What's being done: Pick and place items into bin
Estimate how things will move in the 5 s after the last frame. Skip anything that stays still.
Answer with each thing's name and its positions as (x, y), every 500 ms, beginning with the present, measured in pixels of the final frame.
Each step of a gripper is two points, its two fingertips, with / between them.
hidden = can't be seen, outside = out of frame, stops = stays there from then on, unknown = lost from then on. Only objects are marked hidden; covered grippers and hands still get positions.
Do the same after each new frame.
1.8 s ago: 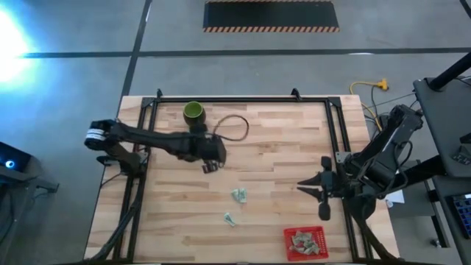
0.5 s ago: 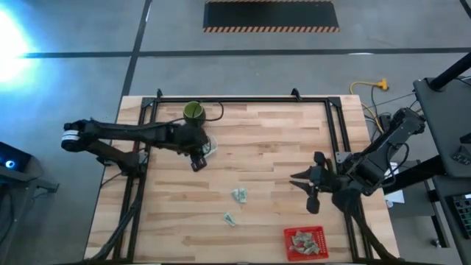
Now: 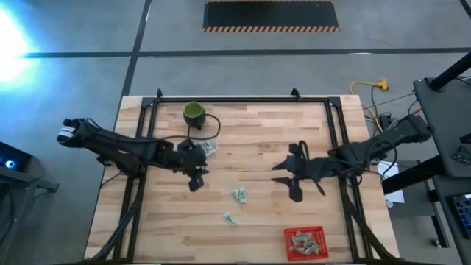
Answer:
robot's left gripper: (207, 164)/(208, 170) (208, 179)/(210, 185) (208, 182)/(209, 187) (208, 182)/(209, 187) (208, 180)/(210, 186) stops
robot's right gripper: (272, 179)/(273, 171) (260, 192)/(258, 183) (247, 200)/(246, 191) (244, 197)/(242, 189) (244, 192)/(242, 184) (239, 196)/(237, 187) (242, 189)/(240, 179) (250, 187)/(248, 178) (260, 176)/(257, 166) (269, 169)/(267, 158) (258, 189)/(256, 179)

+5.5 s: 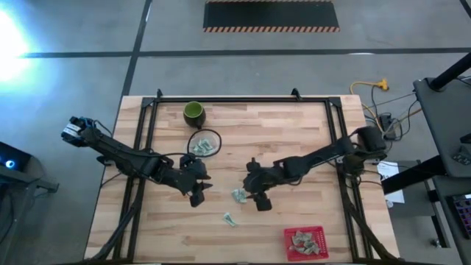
pale green sachet: (242, 196) (242, 196) (242, 196) (242, 196) (240, 197) (242, 198) (260, 199) (291, 216) (299, 236) stops
robot's left gripper: (211, 178)/(212, 184) (210, 179)/(212, 185) (210, 179)/(212, 185) (210, 180)/(212, 185) (210, 180)/(212, 185) (210, 180)/(212, 185) (210, 179)/(212, 185) (213, 178)/(215, 184) (216, 174)/(218, 180) (216, 174)/(218, 179) (217, 190)/(218, 196)
robot's right gripper: (246, 197)/(244, 188) (243, 195)/(242, 187) (242, 197)/(242, 189) (243, 197)/(242, 189) (243, 194)/(242, 192) (243, 193)/(243, 193) (261, 193)/(261, 193) (294, 211)/(294, 211) (304, 236)/(304, 236) (306, 242)/(306, 239) (305, 241)/(304, 234)

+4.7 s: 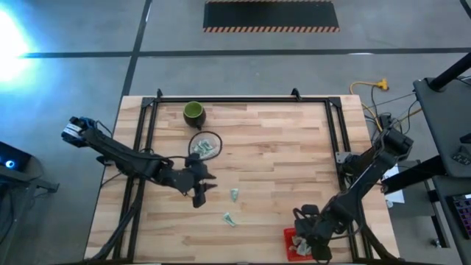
robot's left gripper: (216, 178)/(217, 183) (224, 193)/(224, 199) (230, 191)/(227, 195) (234, 194)/(231, 198) (238, 195)/(234, 200) (235, 193)/(231, 197) (235, 187)/(234, 193) (229, 187)/(231, 192) stops
robot's right gripper: (307, 243)/(305, 237) (303, 234)/(302, 227) (299, 209)/(299, 204) stops

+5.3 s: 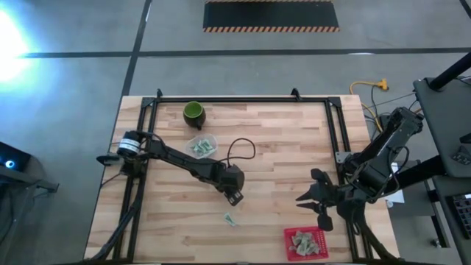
robot's left gripper: (232, 189)/(234, 191) (234, 190)/(235, 190) (231, 173)/(231, 173) (210, 146)/(210, 146) (201, 143)/(201, 143) (201, 140)/(203, 144) (209, 161)/(210, 166) (227, 186)/(226, 192) (230, 213)/(227, 219) (231, 217)/(228, 222) (232, 213)/(226, 223)
robot's right gripper: (297, 205)/(297, 201) (296, 203)/(296, 200) (294, 197)/(294, 193) (292, 193)/(292, 189) (291, 194)/(292, 190) (291, 194)/(291, 190) (291, 191)/(291, 187) (289, 185)/(289, 182) stops

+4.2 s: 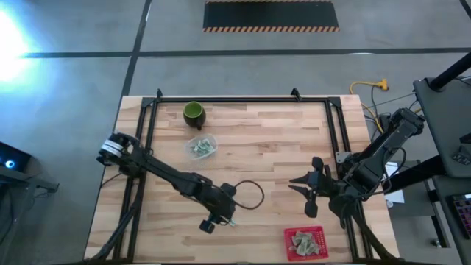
robot's left gripper: (230, 216)/(227, 221) (231, 215)/(227, 223) (232, 212)/(227, 222) (231, 213)/(226, 223) (231, 213)/(226, 223) (229, 215)/(228, 219) (230, 212)/(230, 213) (224, 179)/(224, 180) (204, 145)/(204, 146) (201, 144)/(202, 146) (209, 140)/(210, 145)

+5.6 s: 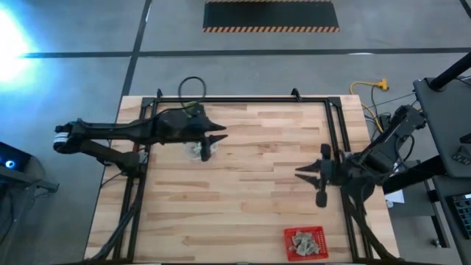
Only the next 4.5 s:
robot's left gripper: (226, 128)/(227, 133) (211, 136)/(211, 142) (200, 141)/(199, 147) (184, 143)/(183, 149) (179, 148)/(177, 154) (178, 147)/(177, 152) (176, 151)/(175, 154) (179, 161)/(178, 164) (181, 167)/(180, 169) (182, 174)/(180, 176)
robot's right gripper: (294, 176)/(294, 172) (303, 172)/(303, 169) (305, 162)/(304, 159) (310, 157)/(309, 154) (306, 162)/(305, 159) (306, 160)/(305, 157) (305, 157)/(304, 154) (303, 157)/(303, 154) (300, 159)/(300, 156) (299, 159)/(298, 156)

